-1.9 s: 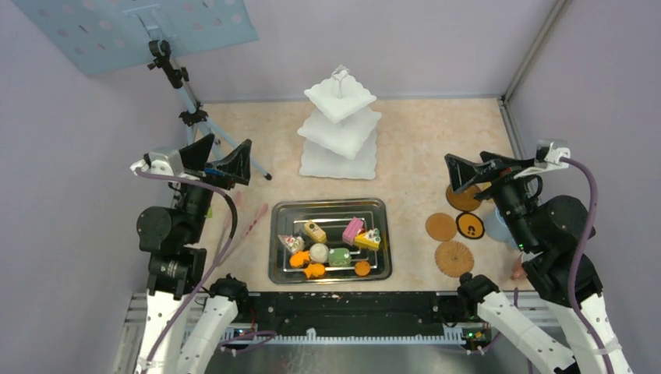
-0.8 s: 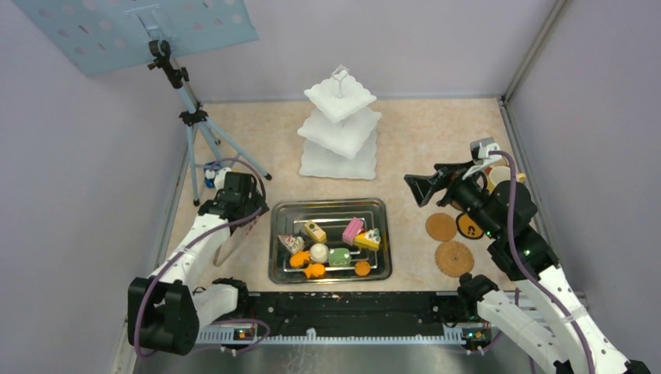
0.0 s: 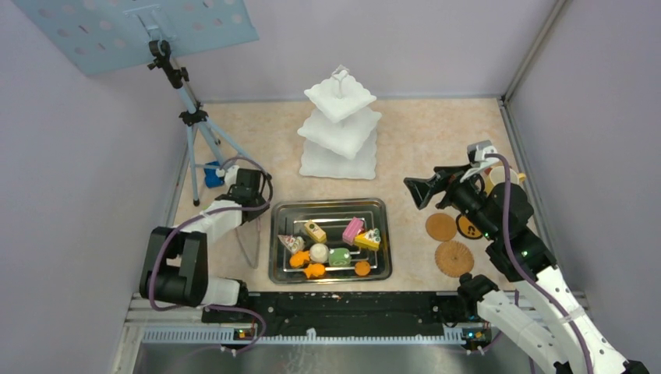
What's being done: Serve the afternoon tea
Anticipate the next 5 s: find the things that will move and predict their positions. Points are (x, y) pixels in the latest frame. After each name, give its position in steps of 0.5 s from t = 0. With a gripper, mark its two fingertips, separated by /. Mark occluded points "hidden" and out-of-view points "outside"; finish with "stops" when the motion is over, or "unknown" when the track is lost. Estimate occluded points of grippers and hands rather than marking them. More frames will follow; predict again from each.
pink-handled tongs: (248, 229) (248, 229) (248, 229) (250, 228) (253, 220) (255, 215) (257, 217) (256, 226) (254, 233) (261, 228) (283, 227)
robot's left gripper: (255, 212)/(262, 207) (235, 209)/(259, 192) (236, 252)/(256, 230) (244, 246)/(265, 228) (244, 229)/(263, 212) (245, 227)/(264, 210) (246, 224)/(261, 212) (246, 238)/(260, 226) (246, 241)/(259, 229) (262, 229)/(276, 222) (278, 231)/(292, 230)
robot's right gripper: (406, 178)/(433, 167) (404, 181)/(432, 170) (399, 183)/(426, 171) (397, 184)/(423, 172) (396, 183)/(422, 172) (394, 183)/(419, 172) (394, 182)/(419, 171) (394, 181)/(419, 171) (392, 182)/(417, 171) stops

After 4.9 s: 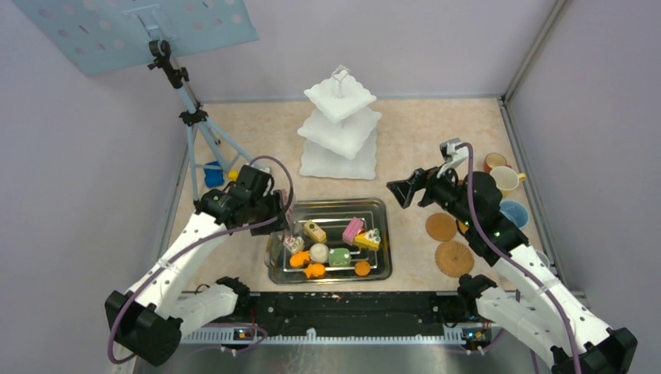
pink-handled tongs: (280, 227) (304, 226) (328, 225) (330, 228) (332, 231) (334, 234) (332, 234) (328, 218) (329, 204) stops
robot's left gripper: (274, 231)/(288, 229) (303, 226)/(317, 231) (319, 226)/(332, 234) (325, 231)/(339, 240) (327, 233)/(341, 241) (325, 234)/(339, 242) (323, 234)/(338, 242) (313, 210)/(326, 223) (315, 185)/(324, 199) (319, 192)/(330, 206) (317, 192)/(331, 211)

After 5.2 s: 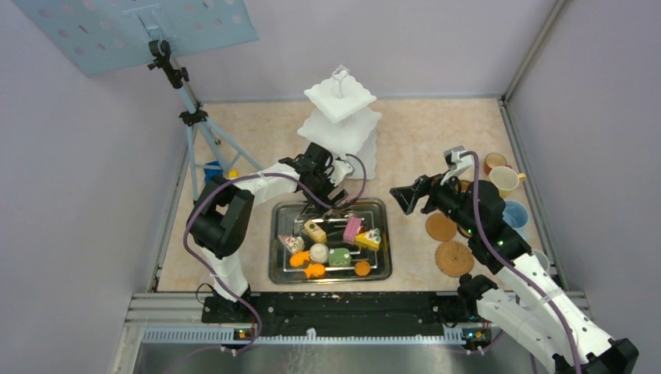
pink-handled tongs: (326, 201) (326, 201) (327, 201) (330, 201) (325, 206) (323, 203) (322, 200) (318, 194) (308, 224) (305, 236) (306, 239)
robot's left gripper: (315, 194)/(330, 213) (317, 192)/(332, 211) (310, 192)/(322, 208) (317, 189)/(333, 209) (309, 197)/(327, 215) (308, 199)/(326, 217) (308, 197)/(321, 210) (306, 191)/(319, 202) (296, 231)/(313, 236) (292, 251)/(311, 252) (296, 255)/(315, 255)

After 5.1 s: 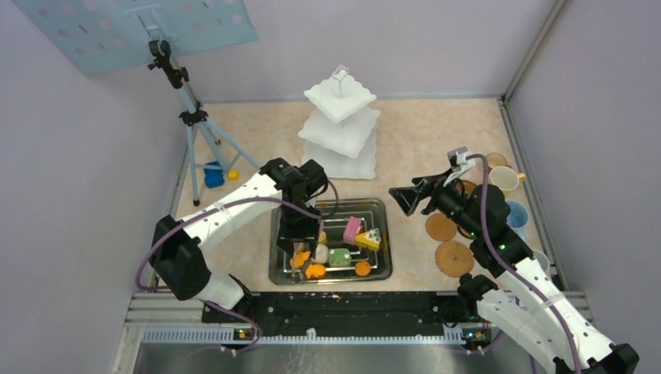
pink-handled tongs: (306, 240) (306, 242) (309, 239) (310, 234) (309, 219) (314, 194) (311, 186) (307, 178) (307, 175) (320, 201) (334, 227)
yellow roll cake: (315, 231) (315, 231) hidden hidden hidden hidden hidden hidden (323, 147) stops
robot's left gripper: (295, 257)/(314, 257) (296, 259)/(315, 259) (300, 257)/(320, 257) (304, 255)/(318, 255) (300, 234)/(313, 235) (308, 200)/(319, 202) (316, 173)/(326, 175) (308, 172)/(324, 174) (293, 182)/(309, 183) (300, 223)/(316, 225) (323, 241)/(339, 246)

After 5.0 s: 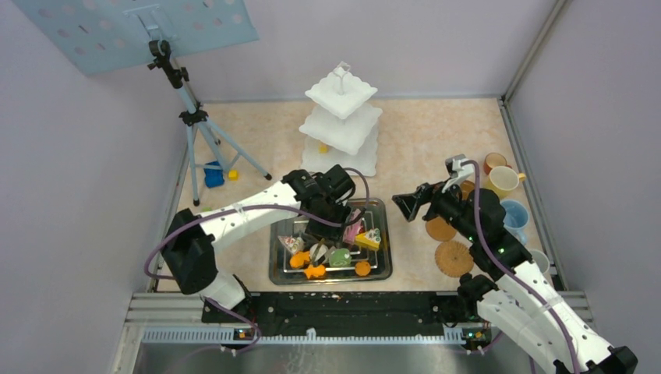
pink-handled tongs: (335, 229) (340, 231) (340, 232) (350, 218) (369, 184) (375, 164) (373, 165) (366, 175) (348, 201) (336, 225) (335, 242)
pink cake: (353, 230) (353, 230) (353, 230) (352, 229) hidden hidden hidden hidden hidden (364, 149) (364, 149)
robot's left gripper: (323, 241)/(340, 246) (329, 241)/(346, 246) (329, 242)/(345, 247) (334, 234)/(346, 238) (364, 185)/(376, 189) (356, 163)/(366, 168) (350, 163)/(364, 171) (357, 167)/(370, 175) (364, 190)/(377, 199) (320, 229)/(333, 242) (321, 242)/(333, 256)
robot's right gripper: (394, 196)/(417, 187) (396, 197)/(419, 189) (397, 197)/(420, 189) (397, 197)/(420, 189) (401, 195)/(424, 187) (415, 193)/(440, 187) (418, 195)/(444, 189) stops

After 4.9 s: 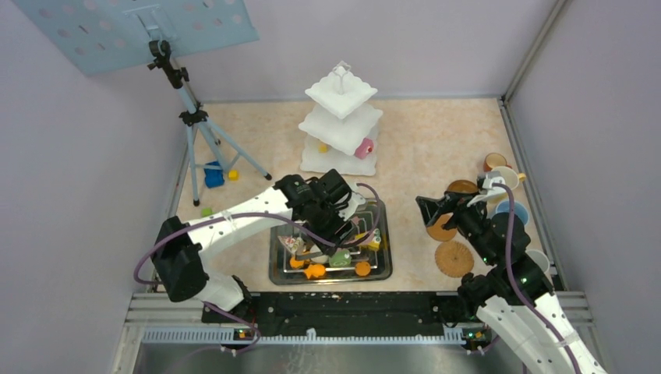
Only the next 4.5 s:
pink-handled tongs: (335, 242) (338, 242) (342, 242) (333, 216) (328, 184) (331, 174) (332, 172) (313, 188) (286, 220) (280, 238)
yellow cake wedge: (368, 240) (369, 239) (366, 233) hidden hidden hidden hidden (338, 158) stops
robot's left gripper: (321, 241)/(332, 255) (324, 242)/(335, 257) (331, 246)/(339, 258) (325, 218)/(335, 227) (315, 183)/(327, 188) (324, 180)/(335, 184) (321, 180)/(338, 185) (305, 190)/(323, 194) (276, 230)/(295, 228) (268, 254)/(287, 249)

